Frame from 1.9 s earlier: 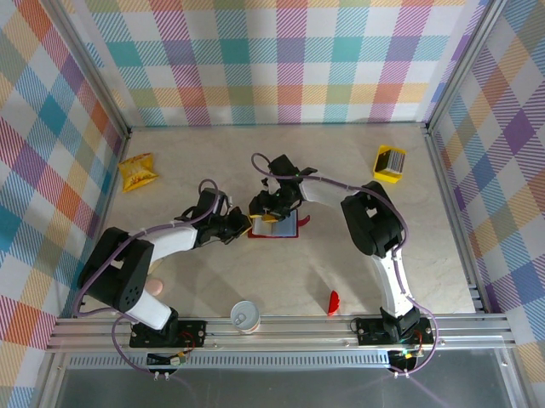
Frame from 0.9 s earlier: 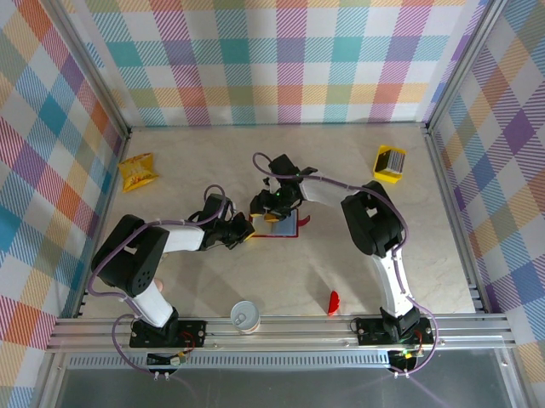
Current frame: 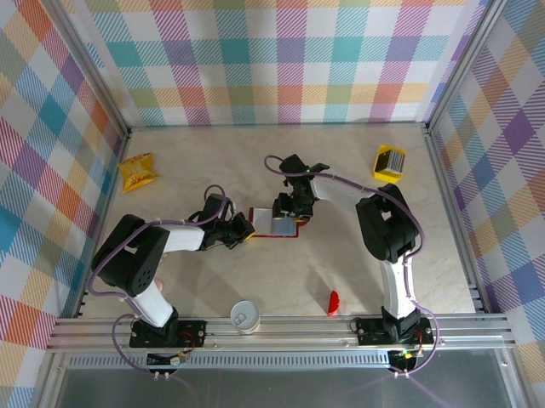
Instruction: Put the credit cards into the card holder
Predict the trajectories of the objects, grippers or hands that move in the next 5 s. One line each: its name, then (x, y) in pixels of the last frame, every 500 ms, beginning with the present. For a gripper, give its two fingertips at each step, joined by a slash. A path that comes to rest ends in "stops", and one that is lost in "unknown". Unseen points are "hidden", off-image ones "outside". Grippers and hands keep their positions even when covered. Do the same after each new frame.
robot's right gripper: (279, 218)/(294, 219) (277, 219)/(292, 220) (276, 219)/(290, 219) (274, 216)/(289, 216) (268, 217)/(282, 217) (256, 214)/(269, 216) (251, 213)/(264, 216) (250, 215)/(262, 218) (250, 215)/(262, 218) (250, 215)/(262, 218) (291, 177)/(303, 183)

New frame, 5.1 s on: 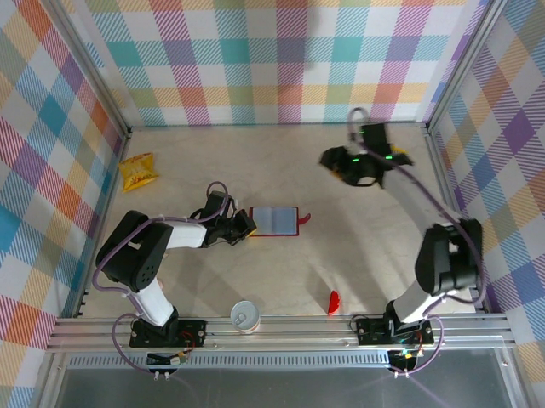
yellow box of cards: (389, 164) (389, 164) (389, 164) (389, 164) (384, 167) (368, 187) (364, 191) (364, 191) (364, 191) (367, 191) (370, 192)
black credit card: hidden (384, 161) hidden hidden hidden hidden (357, 189) (357, 189) (357, 189) (359, 189) (363, 189)
robot's right gripper: (320, 165)/(331, 172) (384, 173)/(394, 179) (377, 162)/(385, 165) (373, 169)/(378, 170) (372, 172)/(372, 172) (355, 194)/(355, 194) (353, 179)/(369, 181) (361, 185)/(379, 186) (363, 185)/(382, 185) (366, 186)/(382, 185) (371, 185)/(378, 184)

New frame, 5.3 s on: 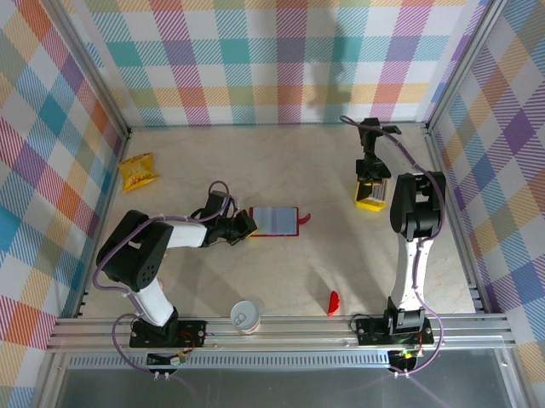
black credit card: (365, 189) (367, 187) (368, 185) (370, 184) (342, 169) (314, 154) (300, 148) (296, 148) (293, 150) (294, 164) (288, 209)
robot's left gripper: (256, 228)/(256, 228) (256, 228)/(256, 228) (256, 228)/(256, 228) (254, 225)/(254, 224) (253, 182)/(258, 177) (271, 152)/(272, 145) (286, 155)/(286, 150) (289, 151)/(289, 151) (289, 150)/(289, 150) (259, 164)/(261, 154) (251, 200)/(257, 191)
robot's right gripper: (373, 184)/(375, 184) (372, 182)/(372, 182) (373, 172)/(373, 172) (372, 171)/(372, 171) (342, 147)/(342, 147) (322, 142)/(322, 142) (307, 148)/(307, 148) (302, 147)/(303, 149) (301, 152)/(301, 152) (305, 170)/(305, 170) (295, 211)/(295, 211)

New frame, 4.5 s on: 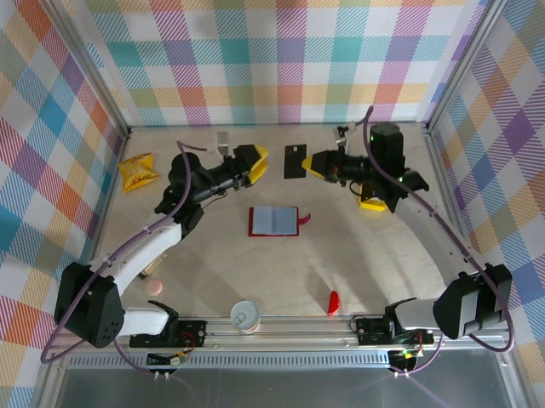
black credit card: (295, 161) (288, 206) (284, 215) (282, 216) (281, 217) (279, 218) (277, 219) (276, 220) (275, 220) stops
robot's left gripper: (265, 162)/(267, 152) (251, 198)/(257, 188) (250, 216)/(257, 210) (253, 219)/(260, 214) (257, 216)/(260, 213) (255, 219)/(258, 217) (255, 219)/(258, 216) (255, 219)/(258, 217) (255, 219)/(258, 217) (251, 222)/(255, 219) (248, 223)/(252, 220)
robot's right gripper: (304, 164)/(304, 164) (297, 209)/(297, 209) (290, 217)/(290, 217) (289, 216)/(289, 216) (287, 218)/(287, 218) (285, 218)/(285, 218) (284, 220)/(284, 220) (283, 220)/(283, 220) (282, 221)/(282, 221) stops

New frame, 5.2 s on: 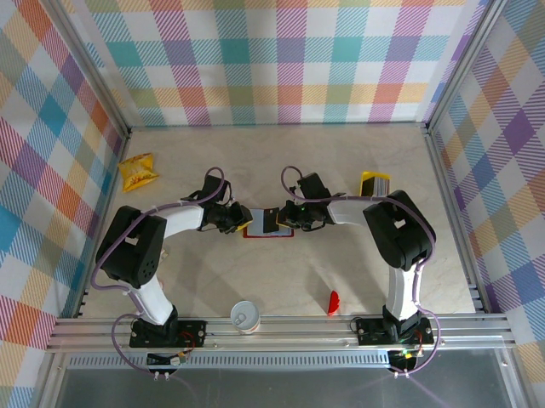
black credit card: (271, 220) (270, 221) (268, 222) (267, 222) (267, 222) (267, 222) (265, 222) (261, 222) (258, 223) stops
robot's right gripper: (279, 223)/(279, 223) (277, 223)/(277, 223) (275, 225)/(275, 225) (272, 225)/(281, 227) (266, 212)/(273, 213) (269, 222)/(278, 222) (267, 222)/(275, 223) (263, 222)/(271, 223) (259, 222)/(266, 223) (258, 219)/(265, 221) (271, 212)/(280, 213)

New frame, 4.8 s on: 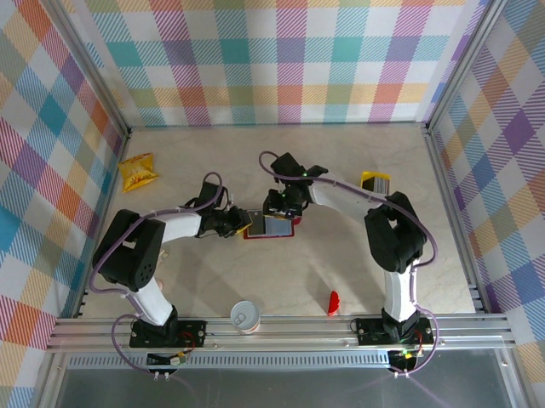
robot's right gripper: (269, 214)/(277, 216) (262, 211)/(271, 212) (257, 218)/(268, 219) (257, 220)/(268, 221) (256, 221)/(266, 221) (262, 218)/(275, 219) (274, 216)/(287, 217) (275, 222)/(289, 222) (269, 222)/(282, 223) (261, 220)/(273, 221) (252, 216)/(263, 219)

